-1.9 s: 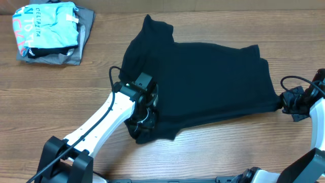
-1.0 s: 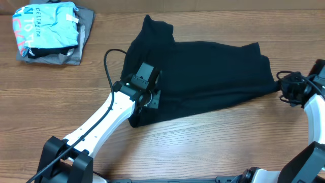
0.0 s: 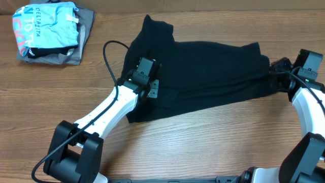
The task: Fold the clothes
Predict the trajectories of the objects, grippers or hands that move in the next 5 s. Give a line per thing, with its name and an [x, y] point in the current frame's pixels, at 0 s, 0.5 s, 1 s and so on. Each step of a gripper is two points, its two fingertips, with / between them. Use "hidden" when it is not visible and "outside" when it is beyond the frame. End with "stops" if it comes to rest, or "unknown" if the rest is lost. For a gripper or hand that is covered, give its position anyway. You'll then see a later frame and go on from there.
black t-shirt: [189, 75] [189, 75] [189, 75] [189, 75] [190, 76] [192, 79] stops
robot's left gripper: [142, 84]/[150, 85] [141, 98]/[145, 99] [149, 109]/[149, 109] [148, 114]/[148, 114] [141, 111]/[141, 111] [131, 117]/[131, 117] [117, 112]/[125, 110] [137, 110]/[152, 107] [140, 106]/[153, 102] [141, 99]/[150, 97] [147, 90]/[148, 90]
robot's right gripper: [272, 64]/[279, 75] [273, 73]/[279, 81] [266, 85]/[267, 86] [263, 88]/[264, 89] [264, 94]/[264, 94] [271, 117]/[271, 117] [287, 108]/[289, 112] [279, 92]/[286, 102] stops

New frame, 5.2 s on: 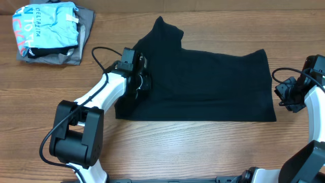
robot's left gripper: [149, 84]/[149, 84] [145, 67]/[160, 65] [137, 79]/[151, 76] [159, 83]/[172, 82] [160, 72]/[173, 70] [165, 61]/[179, 60] [146, 76]/[161, 72] [153, 89]/[168, 86] [151, 86]/[166, 84] [155, 82]/[164, 81] [164, 75]/[164, 75]

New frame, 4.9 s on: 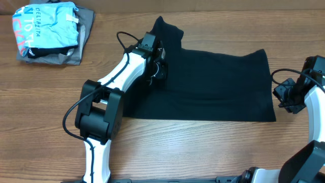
black t-shirt: [194, 81] [194, 81] [194, 81] [194, 81] [194, 81] [192, 86] [189, 90] [187, 94] stops
robot's left gripper: [163, 77]/[164, 77] [163, 63]/[173, 63] [148, 76]/[165, 74] [145, 86]/[145, 86] [141, 100]/[141, 100] [135, 110]/[135, 110] [123, 121]/[124, 121] [116, 57]/[134, 54] [128, 32]/[149, 35] [143, 35]/[159, 40] [142, 40]/[155, 44]
robot's right gripper: [277, 96]/[283, 104] [276, 96]/[283, 104] [276, 98]/[282, 105] [263, 104]/[264, 106] [258, 113]/[258, 113] [259, 117]/[259, 117] [270, 136]/[270, 136] [283, 79]/[296, 101] [270, 84]/[285, 103] [268, 87]/[284, 105] [268, 88]/[284, 106]

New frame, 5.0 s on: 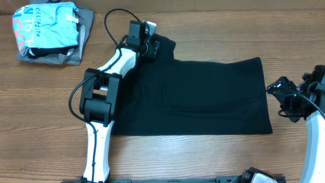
black t-shirt: [187, 94] [187, 94] [187, 94] [187, 94] [187, 94] [187, 94] [188, 94] [190, 97] [190, 106] [190, 110] [190, 111]
robot's left gripper: [142, 40]/[155, 44] [149, 42]/[149, 42] [149, 42]/[149, 42] [148, 43]/[149, 43] [148, 43]/[149, 43] [148, 42]/[149, 42] [146, 43]/[146, 43] [138, 50]/[139, 50] [133, 80]/[133, 80] [132, 94]/[132, 94] [131, 116]/[132, 116]
robot's right gripper: [268, 88]/[284, 106] [274, 75]/[289, 92] [254, 64]/[270, 75] [252, 55]/[268, 63] [254, 61]/[262, 65] [259, 63]/[259, 63] [264, 60]/[264, 60] [269, 67]/[269, 67] [268, 86]/[268, 86] [275, 103]/[275, 103] [275, 105]/[275, 105]

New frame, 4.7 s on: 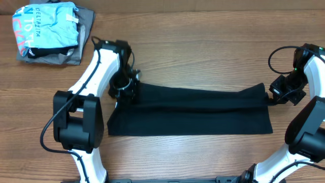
black t-shirt: [190, 111] [190, 112] [189, 112] [187, 111] [182, 110] [164, 104] [155, 105] [155, 105] [156, 105] [161, 105] [165, 104]
robot's left gripper: [132, 105]/[133, 105] [125, 123]/[136, 123] [127, 105]/[138, 105] [134, 112]/[136, 112] [125, 109]/[125, 109] [104, 107]/[104, 107] [77, 96]/[87, 89] [76, 95]/[96, 83] stops
robot's right gripper: [275, 104]/[275, 104] [270, 103]/[281, 111] [267, 100]/[278, 109] [254, 101]/[254, 101] [246, 107]/[246, 107] [230, 95]/[231, 95] [234, 84]/[245, 92] [225, 93]/[244, 103] [218, 96]/[227, 102] [226, 104]/[227, 104] [250, 96]/[250, 96]

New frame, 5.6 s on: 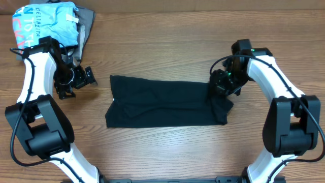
black t-shirt: [168, 103] [163, 103] [159, 102] stops
robot's left gripper: [76, 96]/[96, 84] [76, 96]/[96, 85] [76, 97]/[96, 85] [76, 97]/[97, 85] [76, 98]/[97, 86] [76, 98]/[97, 86] [76, 98]/[97, 86] [77, 98]/[97, 86] [91, 98]/[108, 88] [104, 96]/[118, 85] [127, 94]/[138, 88]
robot's right gripper: [212, 93]/[213, 93] [205, 87]/[205, 88] [180, 90]/[180, 90] [169, 94]/[173, 95] [174, 92]/[188, 96] [170, 84]/[173, 85] [162, 84]/[164, 85] [167, 68]/[184, 74] [208, 51]/[226, 61] [224, 52]/[243, 64] [224, 53]/[243, 64]

